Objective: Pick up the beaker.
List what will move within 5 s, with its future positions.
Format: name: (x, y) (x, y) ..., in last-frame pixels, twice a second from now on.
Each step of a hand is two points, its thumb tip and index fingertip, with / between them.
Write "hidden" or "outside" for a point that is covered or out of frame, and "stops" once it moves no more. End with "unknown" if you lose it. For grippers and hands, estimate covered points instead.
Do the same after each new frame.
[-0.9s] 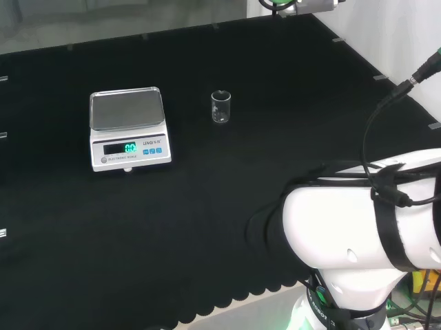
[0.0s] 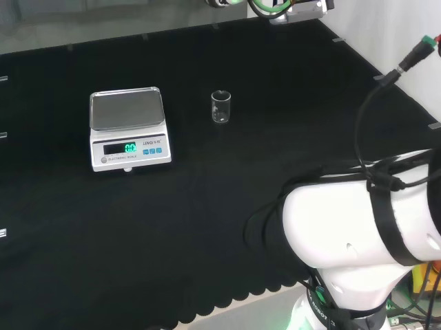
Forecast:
five-fingered robot hand: (209, 3)/(274, 21) (201, 21)/(260, 34) (192, 39)/(247, 48) (191, 53)/(242, 60) (197, 66)/(245, 70) (197, 84)/(240, 84) (199, 91)/(240, 90) (197, 94)/(236, 93) (199, 101)/(235, 97) (201, 107)/(233, 102) (204, 112)/(233, 106)

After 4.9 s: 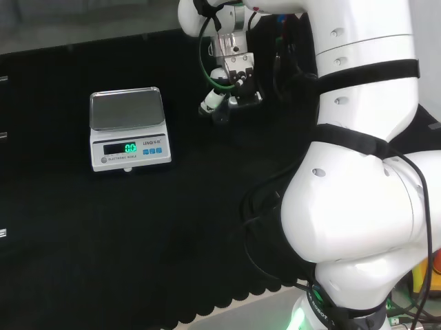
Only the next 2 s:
small clear glass beaker: (220, 107) (226, 107) (231, 108) (228, 104) (228, 99)
five-fingered robot hand: (203, 112)/(232, 106) (212, 113)/(236, 106) (221, 114)/(240, 107) (218, 109)/(237, 98) (216, 103)/(236, 91)

